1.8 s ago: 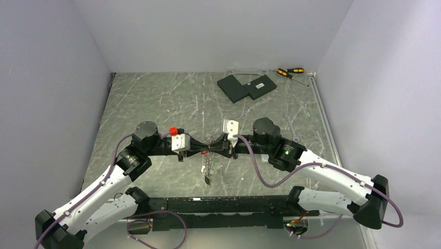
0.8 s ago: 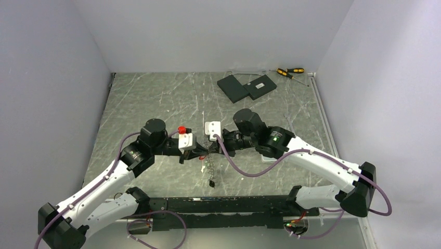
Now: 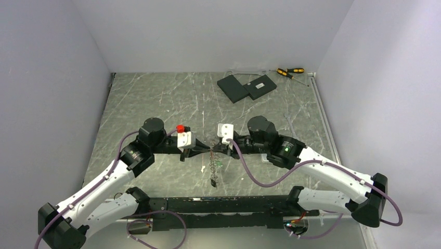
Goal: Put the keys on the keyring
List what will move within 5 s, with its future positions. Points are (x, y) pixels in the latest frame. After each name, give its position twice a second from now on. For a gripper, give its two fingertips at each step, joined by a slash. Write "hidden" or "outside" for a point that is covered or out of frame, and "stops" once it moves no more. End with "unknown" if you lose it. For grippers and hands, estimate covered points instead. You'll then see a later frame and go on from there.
robot's right gripper: (212, 149)/(212, 149) (211, 147)/(211, 146) (212, 143)/(212, 143) (212, 140)/(212, 140) (211, 141)/(211, 141) (210, 142)/(211, 142) (209, 144)/(209, 144) (209, 143)/(209, 143) (209, 145)/(210, 140) (208, 148)/(209, 140) (208, 147)/(209, 143)

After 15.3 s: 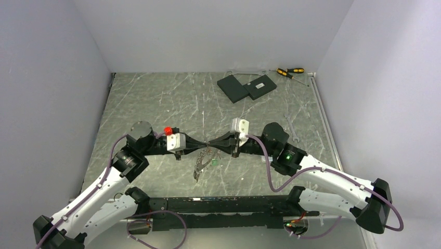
key with red tag: (207, 146) (207, 145) (206, 146) (206, 148) (205, 151) (204, 154) (203, 154) (210, 149) (208, 148) stops

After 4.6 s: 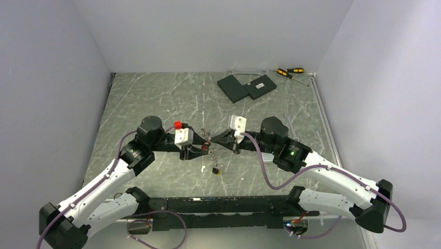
large metal keyring with tagged keys: (209, 149) (211, 151) (213, 153) (213, 156) (210, 157) (212, 143) (212, 104) (204, 120) (199, 140) stops
key with red tag: (205, 147) (205, 147) (205, 147) (205, 147) (206, 146) (205, 132) hidden hidden (194, 159) stops
robot's left gripper: (210, 145)/(210, 152) (211, 148)/(211, 149) (209, 149)/(209, 149) (208, 150)/(208, 150) (208, 150)/(208, 151) (213, 131)/(213, 131) (208, 93)/(208, 94) (199, 120)/(199, 121) (197, 156)/(197, 156) (190, 158)/(206, 165) (171, 130)/(191, 137)
robot's right gripper: (211, 139)/(211, 139) (211, 140)/(211, 139) (212, 141)/(212, 141) (212, 147)/(213, 144) (213, 146)/(216, 137) (231, 129)/(238, 121) (237, 126)/(246, 119) (237, 131)/(246, 124) (233, 132)/(242, 125) (234, 135)/(243, 127) (229, 133)/(244, 121)

